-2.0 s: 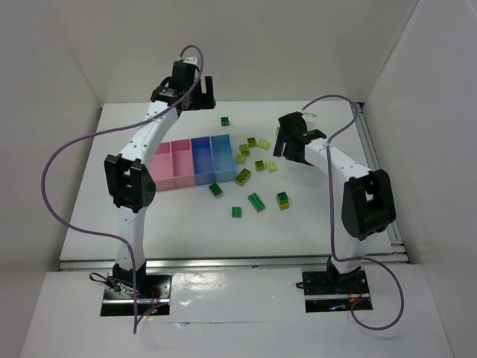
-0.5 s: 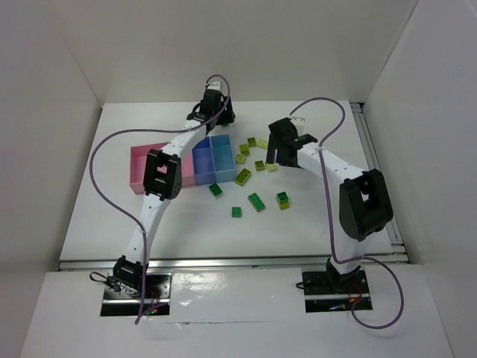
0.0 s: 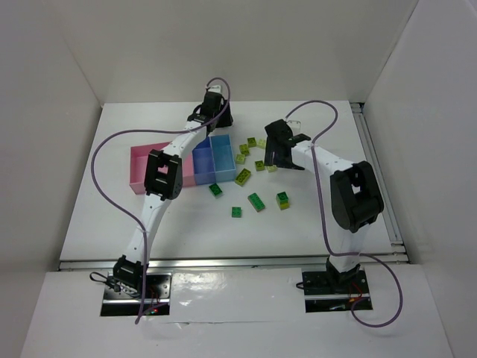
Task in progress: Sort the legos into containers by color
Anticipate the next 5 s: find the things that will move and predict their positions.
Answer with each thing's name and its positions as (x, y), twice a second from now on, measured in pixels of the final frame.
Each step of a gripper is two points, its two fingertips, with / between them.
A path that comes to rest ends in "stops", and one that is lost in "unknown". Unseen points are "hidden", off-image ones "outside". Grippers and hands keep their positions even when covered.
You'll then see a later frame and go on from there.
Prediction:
small dark green lego brick: hidden (225, 122) (225, 121) (224, 121) (224, 121) (224, 121) hidden hidden (226, 119) (226, 115) (227, 112)
robot's left gripper: (217, 121)/(229, 120) (216, 123)/(225, 122) (218, 123)/(222, 123) (215, 124)/(226, 123) (215, 120)/(230, 118) (215, 117)/(230, 115) (217, 120)/(229, 117) (219, 120)/(228, 119) (219, 125)/(225, 124) (212, 115)/(225, 112) (168, 108)/(181, 101)
robot's right gripper: (274, 164)/(298, 167) (273, 160)/(297, 163) (274, 160)/(298, 163) (273, 157)/(297, 160) (272, 156)/(296, 159) (272, 155)/(296, 158) (272, 155)/(296, 158) (272, 155)/(296, 158) (270, 153)/(294, 156) (247, 120)/(269, 122) (228, 110)/(246, 112)

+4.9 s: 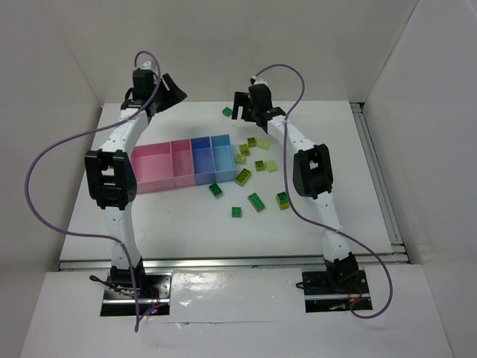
robot's left gripper: (171, 103)/(185, 96) (177, 114)/(190, 107) (177, 121)/(189, 114) (189, 118)/(199, 110) (194, 118)/(203, 109) (195, 118)/(203, 107) (217, 114)/(221, 101) (225, 114)/(226, 102) (214, 113)/(215, 100) (212, 107)/(212, 94) (213, 107)/(215, 94)
robot's right gripper: (233, 114)/(253, 116) (225, 112)/(241, 114) (223, 107)/(238, 111) (220, 108)/(233, 111) (216, 113)/(226, 115) (225, 113)/(240, 115) (239, 97)/(256, 100) stops

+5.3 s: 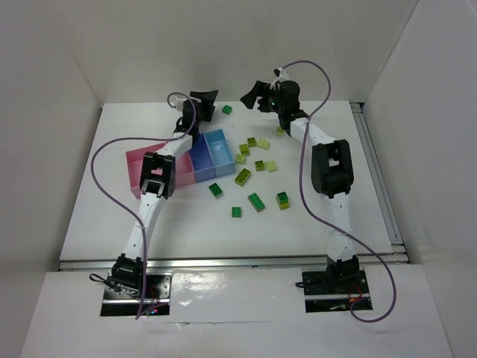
pink and blue compartment tray: (180, 163) (180, 163) (176, 164) (170, 167) stops
robot's left gripper: (213, 106)/(216, 93) (208, 78)/(212, 65) (195, 75)/(206, 65) (196, 81)/(208, 71) (205, 99)/(214, 88) (215, 102)/(221, 90) (213, 106)/(217, 94) (224, 109)/(228, 98) (234, 118)/(240, 107) (200, 78)/(205, 67) (197, 84)/(200, 74)
robot's right gripper: (242, 99)/(258, 101) (240, 106)/(257, 109) (227, 130)/(239, 131) (209, 152)/(215, 152) (248, 124)/(264, 127) (256, 118)/(273, 121) (257, 122)/(273, 126) (256, 123)/(272, 126) (257, 122)/(273, 126) (241, 115)/(259, 116) (231, 108)/(247, 112)

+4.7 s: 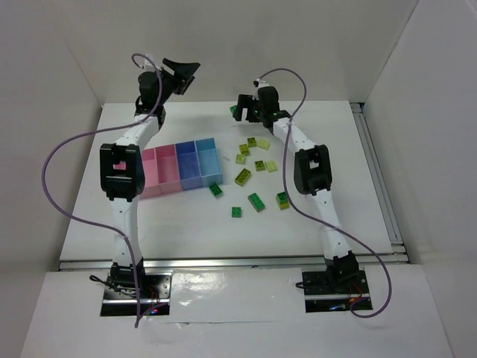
small dark green lego brick: (235, 110) (235, 110) hidden (227, 111) (227, 111) (227, 111) hidden hidden (224, 109) stops
robot's left gripper: (194, 77)/(198, 66) (197, 85)/(199, 75) (197, 95)/(200, 84) (197, 98)/(200, 86) (198, 105)/(202, 93) (208, 106)/(212, 94) (185, 106)/(188, 94) (186, 103)/(190, 91) (193, 98)/(197, 87) (216, 109)/(222, 98) (207, 108)/(218, 99)
robot's right gripper: (234, 116)/(252, 116) (232, 105)/(247, 109) (231, 101)/(243, 106) (217, 119)/(228, 121) (230, 97)/(245, 101) (230, 102)/(243, 107) (219, 105)/(231, 109) (219, 120)/(230, 120) (235, 107)/(252, 109) (244, 99)/(263, 101) (245, 99)/(264, 101)

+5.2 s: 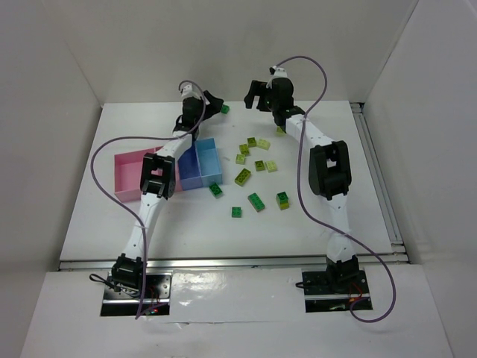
robot's left gripper: (207, 108)/(221, 102) (211, 106)/(227, 105) (210, 105)/(227, 105) (212, 106)/(227, 107) (214, 110)/(227, 111) (215, 108)/(225, 110) (217, 106)/(224, 107) (219, 107)/(224, 108) (220, 114)/(223, 114) (219, 102)/(223, 102) (216, 95)/(219, 95)

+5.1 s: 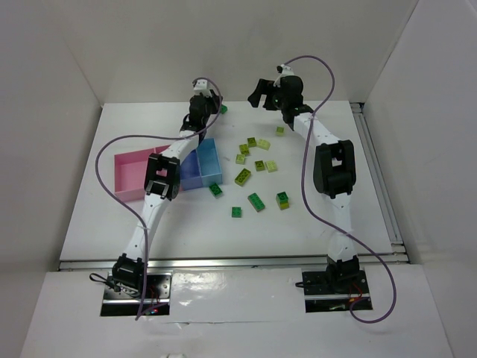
small dark green lego brick: (224, 109) (224, 109) (223, 109) (223, 111) (223, 116) (223, 118) (223, 118) (223, 118) (224, 118) (242, 131) (247, 136)
robot's left gripper: (216, 97)/(219, 97) (216, 105)/(219, 105) (216, 108)/(219, 108) (216, 110)/(220, 109) (219, 116)/(220, 116) (219, 107)/(220, 107) (203, 88)/(220, 84) (213, 112)/(226, 105) (220, 114)/(231, 105) (242, 126)/(251, 120) (231, 103)/(243, 96)
robot's right gripper: (249, 99)/(267, 100) (249, 99)/(267, 100) (249, 98)/(267, 101) (249, 98)/(267, 100) (248, 98)/(266, 100) (245, 92)/(263, 94) (234, 113)/(252, 114) (255, 104)/(273, 108) (257, 102)/(274, 106) (257, 107)/(275, 111) (263, 111)/(282, 112)

